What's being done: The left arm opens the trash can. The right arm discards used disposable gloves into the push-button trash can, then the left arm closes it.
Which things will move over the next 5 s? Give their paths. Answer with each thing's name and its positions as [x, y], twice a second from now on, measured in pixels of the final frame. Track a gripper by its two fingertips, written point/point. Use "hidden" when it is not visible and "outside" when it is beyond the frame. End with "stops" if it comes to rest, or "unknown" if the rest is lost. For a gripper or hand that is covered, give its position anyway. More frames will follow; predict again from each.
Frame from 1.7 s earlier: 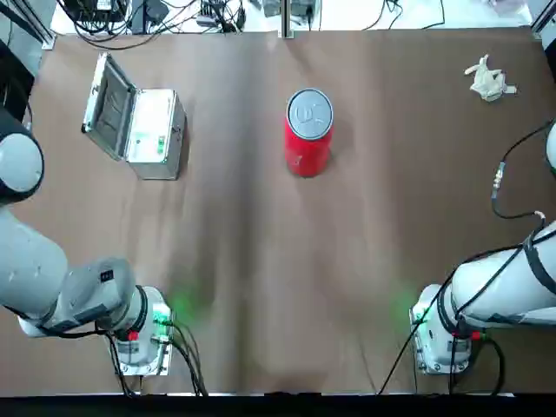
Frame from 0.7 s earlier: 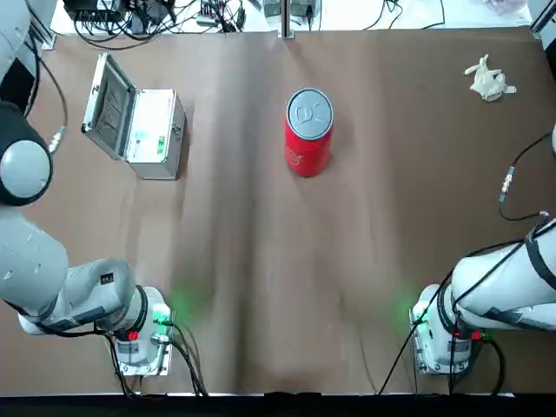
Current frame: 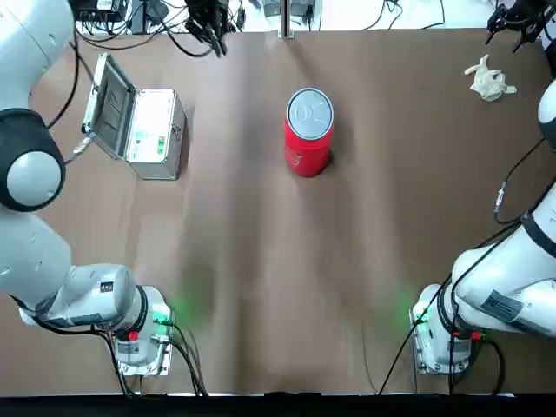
left gripper: [225, 54]/[219, 57] [263, 75]/[260, 78] [288, 85]/[284, 87] [312, 94]/[308, 96] [317, 98]/[313, 100] [320, 101]/[315, 103] stops
right gripper: [486, 43]/[513, 51] [487, 58]/[513, 67] [488, 67]/[513, 76] [489, 76]/[513, 85] [488, 79]/[510, 88] [487, 82]/[508, 90] [486, 83]/[506, 91] [488, 84]/[501, 90] [490, 86]/[497, 88] [491, 84]/[495, 86] [492, 66]/[497, 68]

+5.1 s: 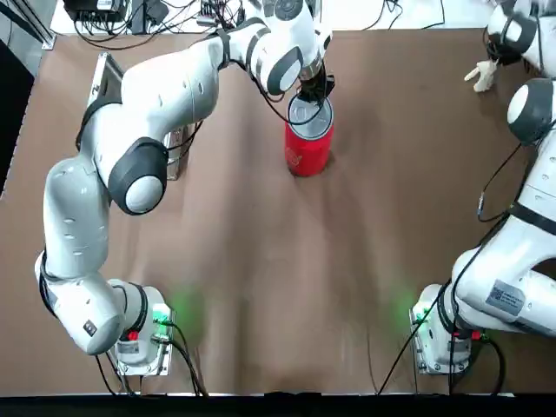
white disposable glove: [483, 76] [475, 54] [450, 43] [417, 34] [389, 38] [369, 50] [352, 64] [338, 81] [332, 90] [330, 96] [327, 101]
left gripper: [319, 104]/[314, 106] [315, 98]/[311, 99] [305, 76]/[290, 82] [281, 66]/[254, 71] [243, 49]/[212, 50] [199, 35]/[166, 36] [167, 25]/[133, 26] outside outside outside outside
right gripper: [493, 63]/[497, 65] [484, 37]/[489, 40] [460, 23]/[466, 25] [428, 10]/[433, 13] [398, 13]/[404, 15] [377, 25]/[382, 26] [358, 39]/[363, 41] [342, 58]/[347, 60] [334, 68]/[340, 71] [331, 74]/[337, 77] [328, 80]/[334, 83]

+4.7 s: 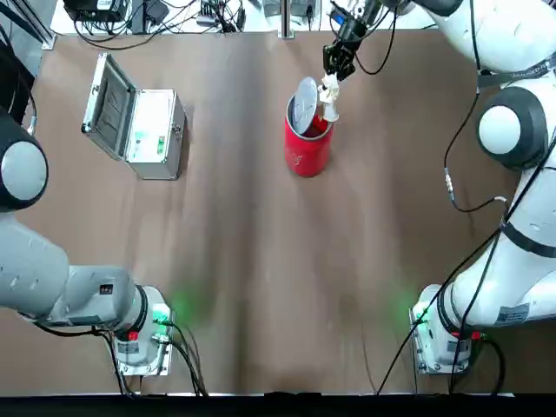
white disposable glove: [328, 98] [326, 103] [324, 107] [323, 111] [318, 121] hidden hidden hidden hidden hidden hidden
right gripper: [330, 77]/[335, 80] [327, 82]/[332, 85] [324, 87]/[329, 90] [323, 90]/[328, 94] [315, 91]/[325, 102] [312, 90]/[324, 105] [312, 90]/[324, 104] [319, 89]/[328, 100] [345, 74]/[356, 84] [385, 49]/[402, 60] [425, 24]/[448, 35]

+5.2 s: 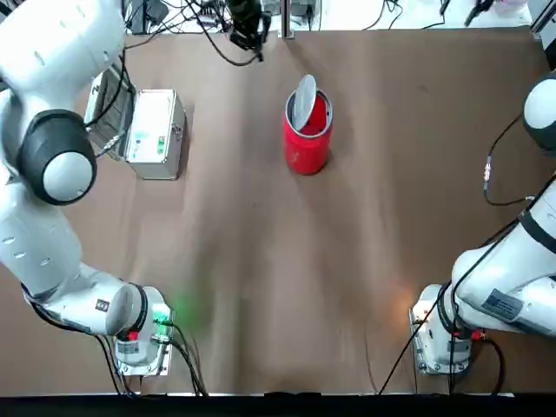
left gripper: [263, 59]/[259, 62] [288, 63]/[284, 66] [313, 67]/[309, 70] [316, 71]/[312, 73] [315, 74]/[311, 76] [317, 82]/[313, 85] [319, 93]/[315, 95] [321, 103]/[317, 106] [322, 109]/[318, 112] [322, 116]/[318, 119] [323, 117]/[318, 120]
right gripper: [441, 14]/[467, 25] outside outside outside [479, 10]/[513, 12] [476, 9]/[510, 11] [472, 7]/[507, 9] [469, 6]/[504, 7] [467, 8]/[501, 9] stops

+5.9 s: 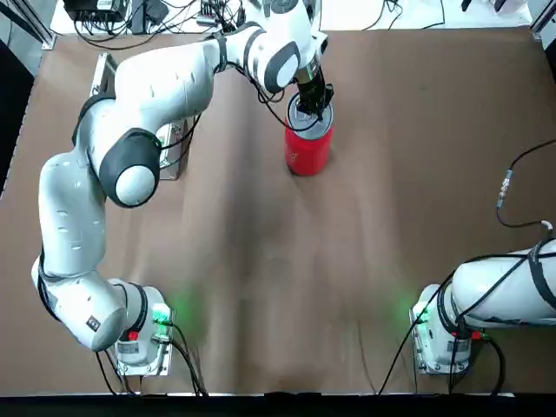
left gripper: [323, 119]/[319, 121] [323, 119]/[319, 121] [323, 119]/[319, 121] [323, 118]/[318, 120] [323, 117]/[318, 119] [322, 114]/[317, 117] [320, 107]/[315, 109] [296, 61]/[275, 73] [236, 25]/[208, 29] outside outside

